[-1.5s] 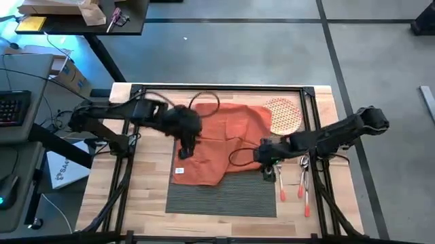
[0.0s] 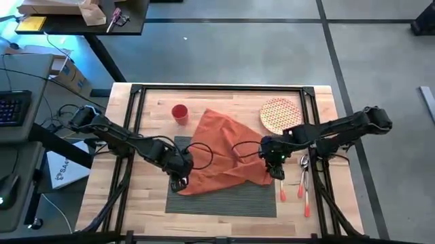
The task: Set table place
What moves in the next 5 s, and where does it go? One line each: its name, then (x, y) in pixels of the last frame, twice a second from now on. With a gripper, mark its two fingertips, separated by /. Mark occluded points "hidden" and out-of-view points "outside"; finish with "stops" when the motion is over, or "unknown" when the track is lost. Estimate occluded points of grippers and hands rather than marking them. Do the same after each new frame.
orange cloth napkin: (224, 155) (225, 155) (226, 155) (227, 155) (227, 155) (226, 153) (226, 148) (226, 142) (227, 134) (231, 123) (230, 144)
left gripper: (179, 188)/(187, 184) (179, 187)/(187, 183) (179, 186)/(186, 182) (179, 189)/(185, 185) (178, 193)/(182, 190) (175, 180)/(178, 178) (170, 148)/(172, 146) (165, 116)/(166, 113) (167, 105)/(167, 102) (179, 125)/(180, 123) (180, 165)/(182, 163)
right gripper: (268, 174)/(271, 171) (263, 179)/(266, 174) (259, 184)/(261, 177) (260, 187)/(261, 180) (266, 185)/(266, 182) (270, 175)/(270, 172) (278, 149)/(278, 146) (287, 124)/(287, 121) (289, 116)/(289, 113) (281, 134)/(281, 131) (276, 174)/(276, 172)

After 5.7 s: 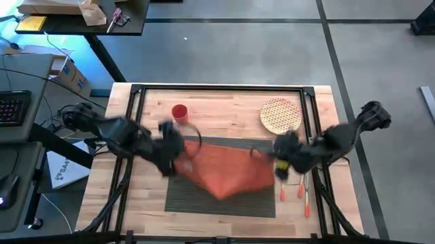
orange cloth napkin: (225, 167) (233, 100) (226, 115) (226, 160) (237, 123) (238, 115) (230, 148) (230, 163) (230, 158) stops
left gripper: (178, 159)/(179, 157) (184, 68)/(185, 66) (185, 136)/(186, 134) (175, 176)/(177, 174) (184, 119)/(185, 117) (186, 113)/(187, 111) (181, 162)/(182, 160) (184, 163)/(186, 161) (188, 145)/(190, 143) (178, 157)/(180, 155) (186, 148)/(189, 146)
right gripper: (271, 159)/(271, 156) (292, 70)/(292, 68) (274, 145)/(274, 142) (273, 182)/(273, 180) (289, 122)/(289, 119) (287, 122)/(287, 120) (269, 179)/(269, 176) (269, 170)/(270, 167) (272, 153)/(273, 150) (274, 172)/(274, 169) (270, 159)/(270, 156)

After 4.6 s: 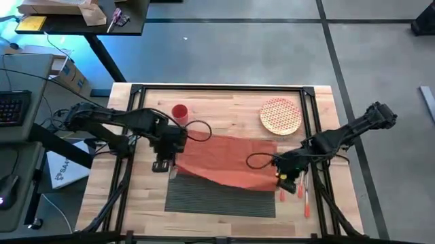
left gripper: (174, 161)/(176, 159) (190, 144)/(192, 142) (189, 146)/(193, 143) (179, 168)/(185, 160) (174, 179)/(181, 170) (176, 176)/(181, 171) stops
right gripper: (275, 176)/(275, 174) (268, 155)/(268, 152) (267, 155)/(267, 151) (262, 157)/(261, 152) (262, 165)/(260, 158) (265, 181)/(264, 173) (265, 189)/(265, 181) (268, 188)/(268, 180) (268, 190)/(268, 184) (266, 189)/(267, 186) (273, 185)/(273, 182)

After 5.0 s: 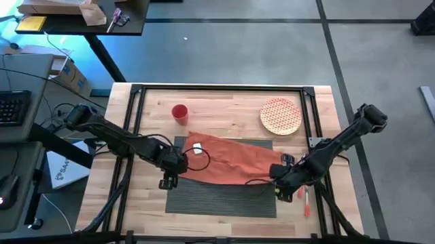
orange cloth napkin: (230, 161) (232, 161) (236, 173) (234, 180) (225, 161) (227, 158) (228, 157) (229, 157) (231, 155) (227, 162) (227, 170)
dark gray ribbed placemat: (222, 176) (224, 176) (226, 176) (226, 176) (226, 176) (226, 176) (226, 176) (227, 175) (231, 174) stops
left gripper: (178, 175)/(180, 172) (181, 177)/(184, 174) (182, 177)/(184, 174) (180, 177)/(182, 175) (181, 179)/(183, 176) (186, 178)/(188, 175) (193, 176)/(195, 173) (193, 177)/(194, 175) (193, 180)/(194, 177) (190, 179)/(191, 177) (194, 167)/(196, 164)
right gripper: (273, 185)/(273, 182) (272, 184)/(273, 181) (277, 179)/(277, 176) (270, 152)/(271, 150) (243, 120)/(246, 117) (236, 136)/(239, 130) (225, 182)/(226, 173) (202, 209)/(206, 201) (202, 201)/(205, 197) (208, 203)/(211, 201) (223, 192)/(225, 190)

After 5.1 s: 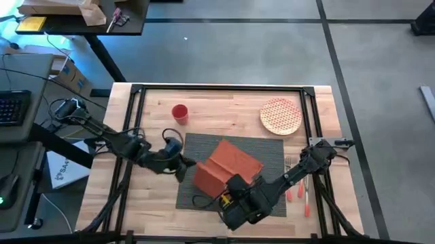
left gripper: (195, 165)/(196, 162) (211, 151)/(213, 148) (218, 167)/(222, 161) (213, 170)/(217, 163) (207, 172)/(212, 165) (205, 170)/(209, 163) (212, 156)/(215, 153) (209, 159)/(212, 155) (212, 159)/(216, 153) (215, 159)/(221, 150) (210, 164)/(217, 154)
right gripper: (226, 190)/(228, 188) (235, 186)/(239, 184) (234, 195)/(237, 188) (230, 195)/(234, 189) (227, 195)/(230, 191) (226, 190)/(230, 187) (233, 171)/(236, 169) (228, 175)/(230, 173) (231, 173)/(234, 169) (234, 171)/(237, 166) (238, 179)/(241, 172)

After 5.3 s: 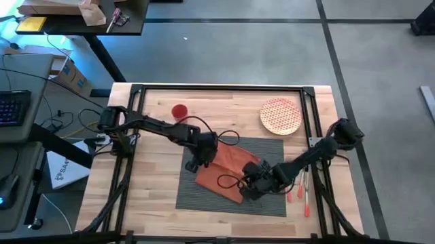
orange cloth napkin: (228, 171) (228, 171) (228, 171) (228, 170) (228, 163) (220, 143) (217, 167) (219, 168) (221, 170) (222, 172) (215, 180)
left gripper: (207, 167)/(214, 157) (208, 169)/(214, 162) (210, 171)/(214, 166) (210, 171)/(213, 169) (208, 165)/(210, 163) (200, 158)/(202, 156) (196, 188)/(201, 184) (203, 181)/(210, 176) (212, 174)/(217, 170) (215, 178)/(220, 175) (213, 180)/(217, 177)
right gripper: (240, 186)/(243, 178) (240, 184)/(244, 178) (241, 183)/(244, 179) (243, 180)/(245, 176) (244, 168)/(245, 165) (238, 148)/(239, 146) (240, 168)/(240, 163) (245, 175)/(245, 167) (249, 179)/(251, 170) (251, 179)/(255, 169) (252, 178)/(256, 167)

